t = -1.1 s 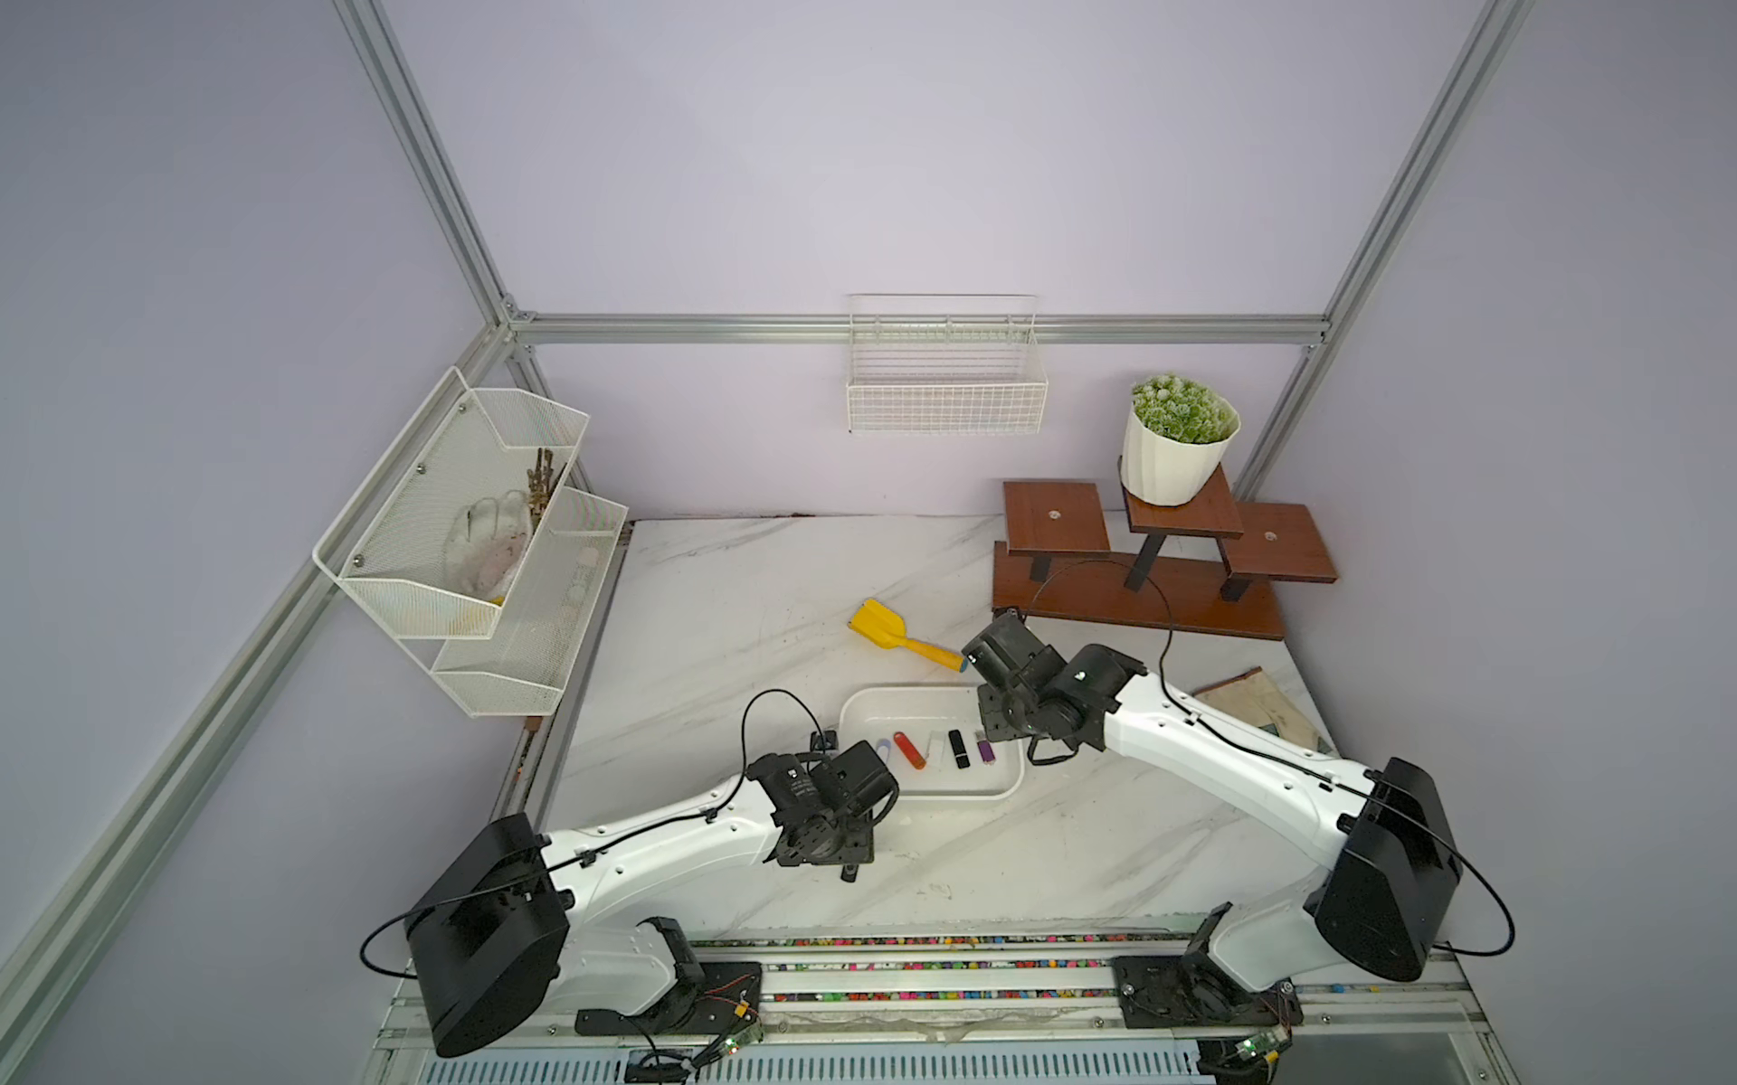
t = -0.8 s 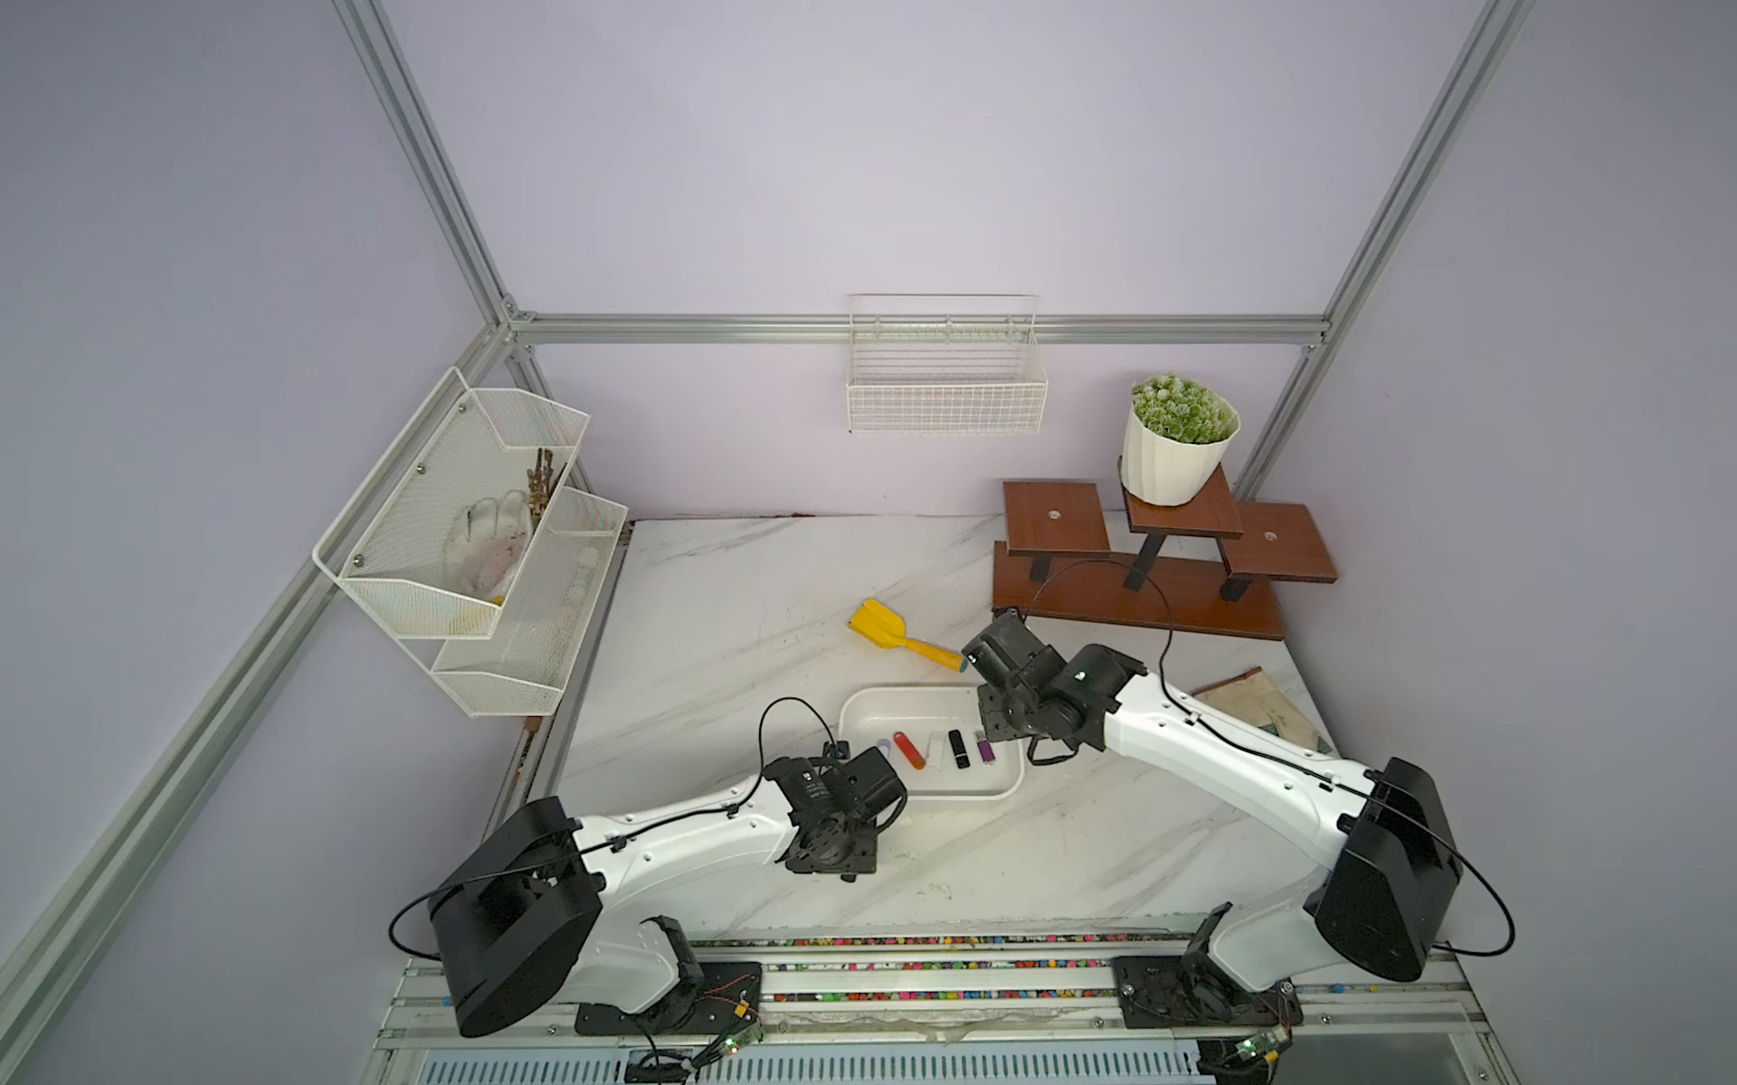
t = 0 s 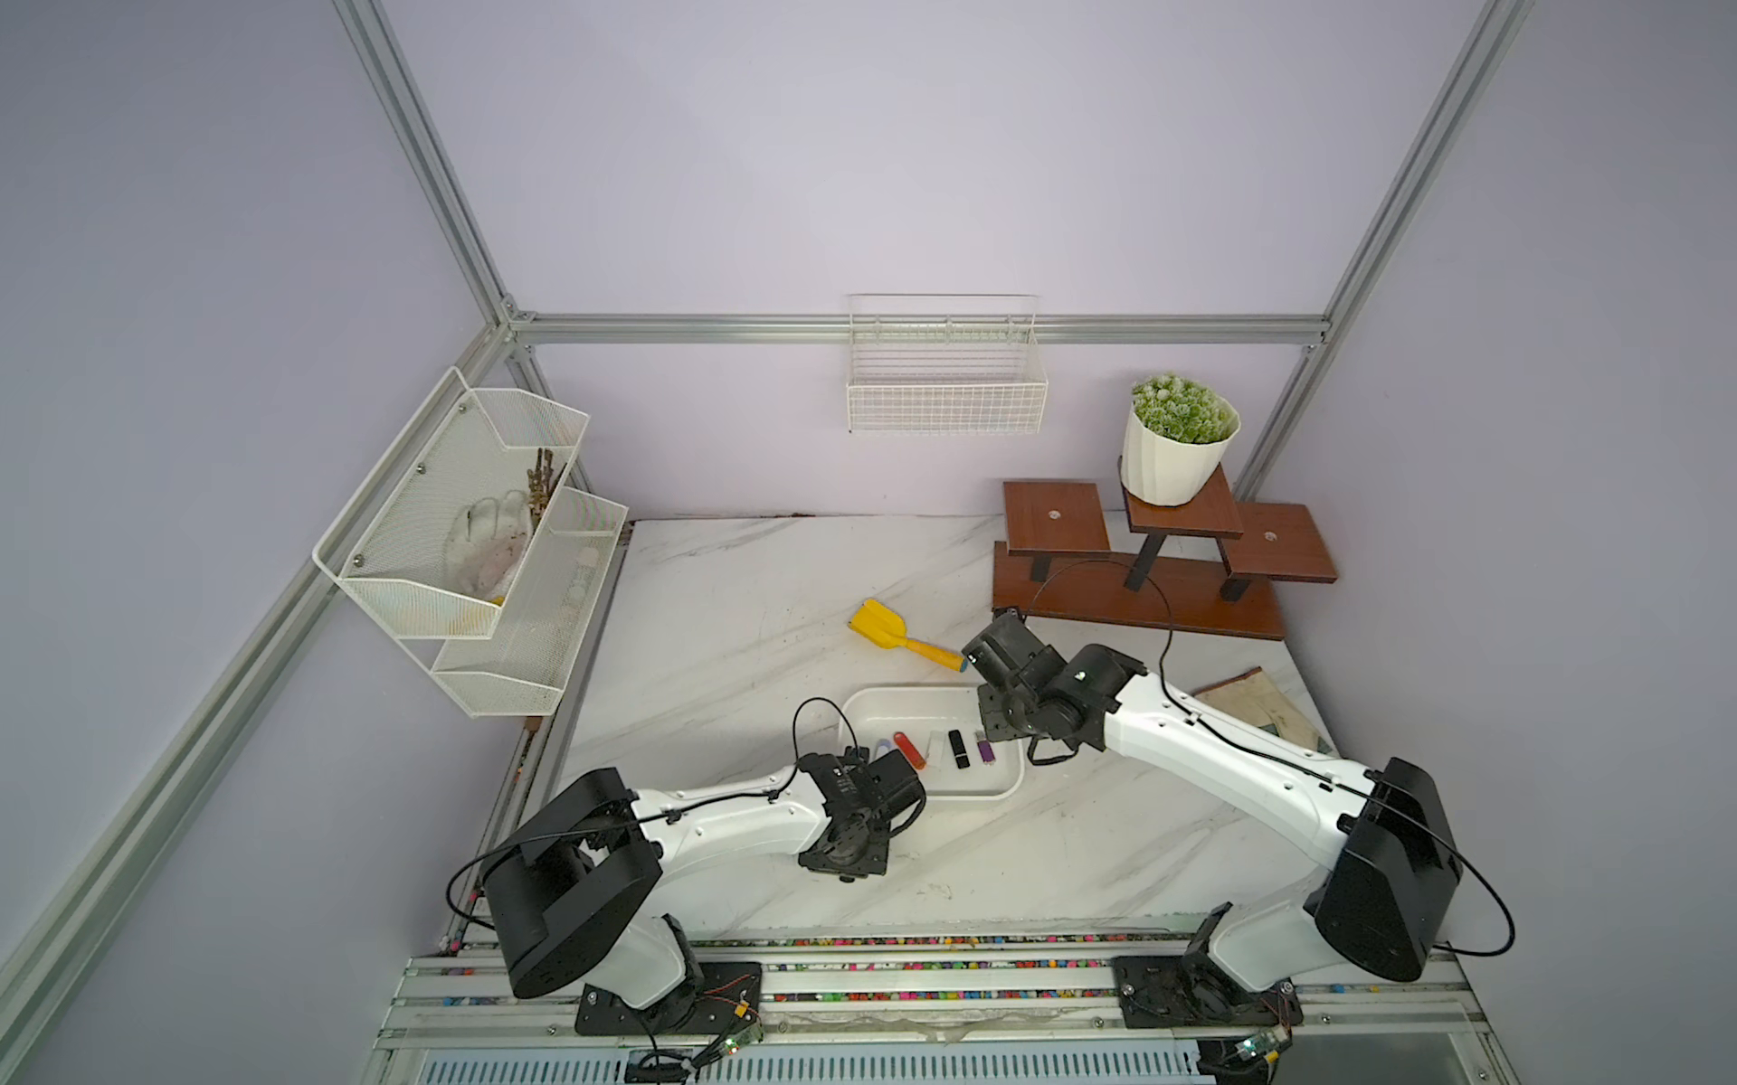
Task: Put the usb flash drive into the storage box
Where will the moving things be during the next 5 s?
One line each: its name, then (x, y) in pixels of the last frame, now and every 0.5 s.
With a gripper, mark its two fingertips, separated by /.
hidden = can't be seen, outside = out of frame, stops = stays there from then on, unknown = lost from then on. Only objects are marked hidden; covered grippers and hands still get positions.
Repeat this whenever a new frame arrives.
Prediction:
black USB flash drive: (850, 868) (860, 830) (879, 737) (881, 737) (865, 767) stops
robot's left gripper: (847, 859)/(857, 860) (859, 818)/(870, 820) (882, 712)/(892, 714) (882, 730)/(892, 732) (865, 760)/(874, 763) (862, 757)/(871, 759) (855, 754)/(877, 759) (874, 697)/(905, 703) (703, 647)/(776, 637) (642, 707)/(713, 696) (639, 668)/(707, 655)
robot's right gripper: (997, 707)/(1021, 702) (998, 706)/(1022, 702) (1019, 685)/(1043, 682) (1029, 678)/(1053, 676) (1028, 679)/(1051, 676) (1028, 679)/(1051, 676) (1028, 679)/(1051, 677) (1027, 679)/(1051, 676) (1020, 667)/(1091, 661) (1076, 652)/(1149, 659) (1135, 683)/(1205, 705)

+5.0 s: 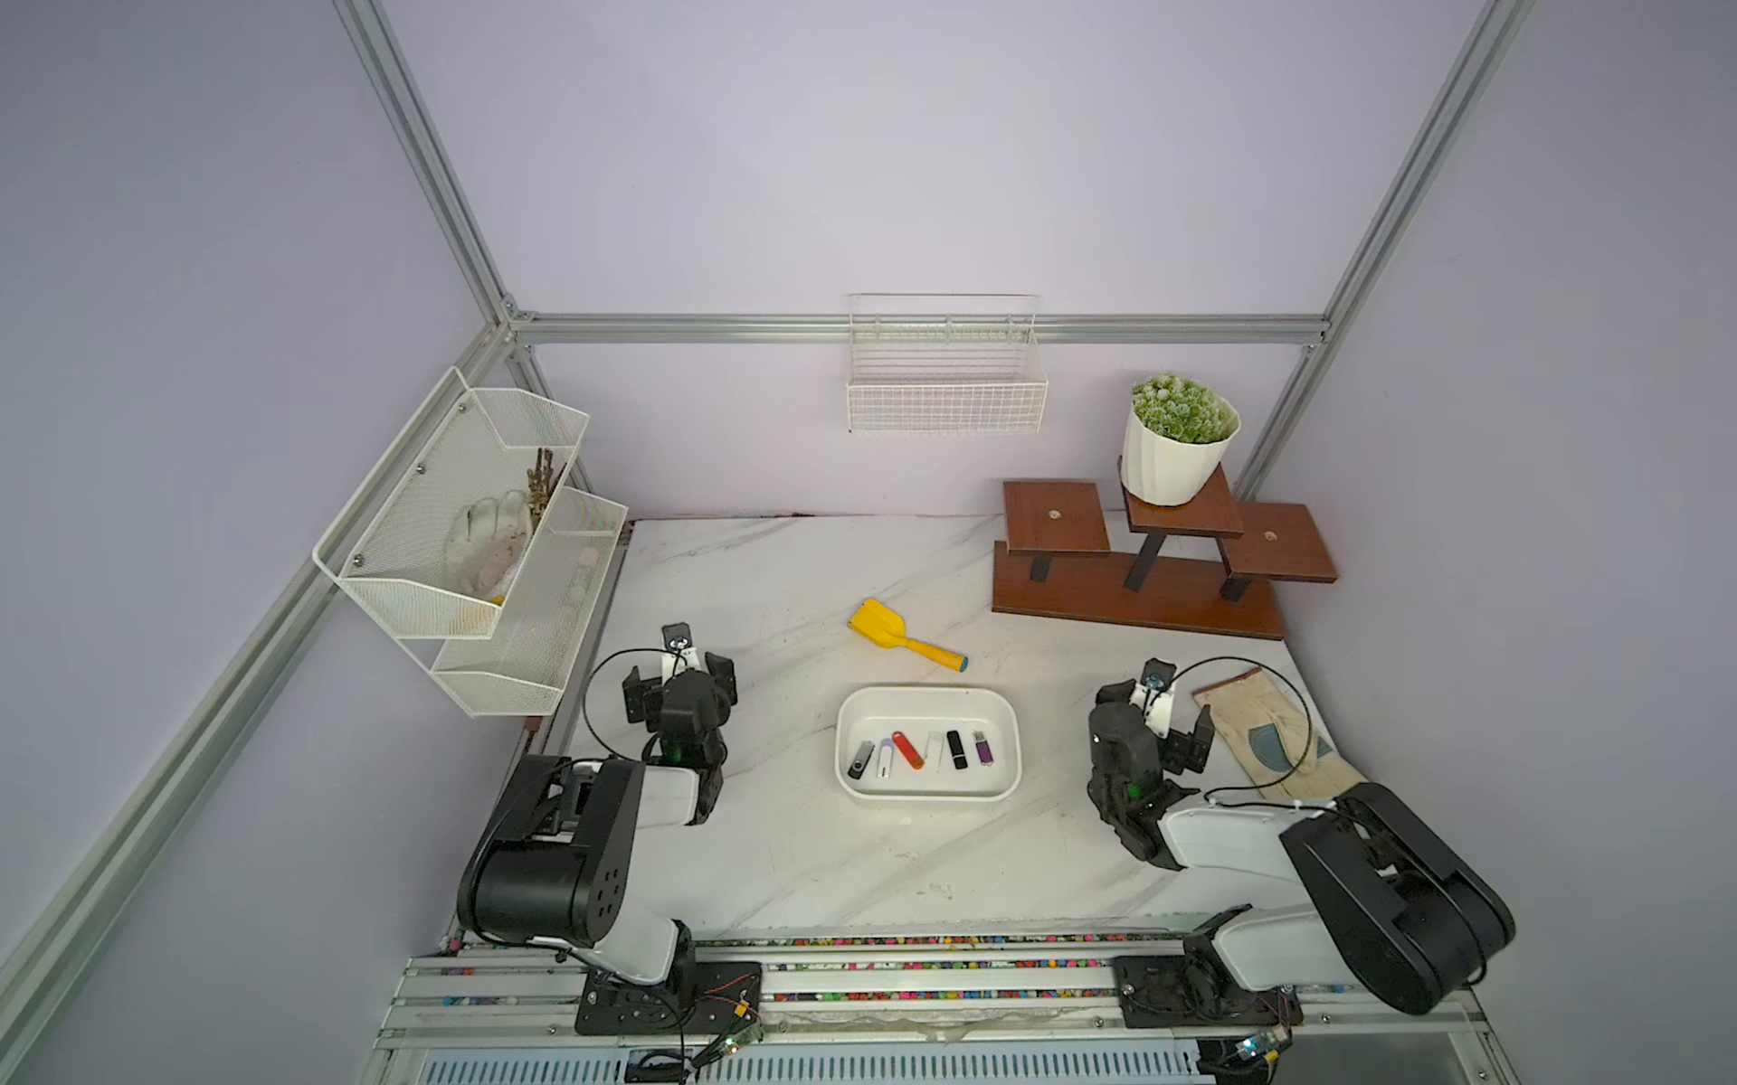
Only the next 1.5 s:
robot's right gripper: (1135, 682)/(1206, 705) (1121, 660)/(1194, 677) (1121, 658)/(1192, 667) (1116, 651)/(1186, 660)

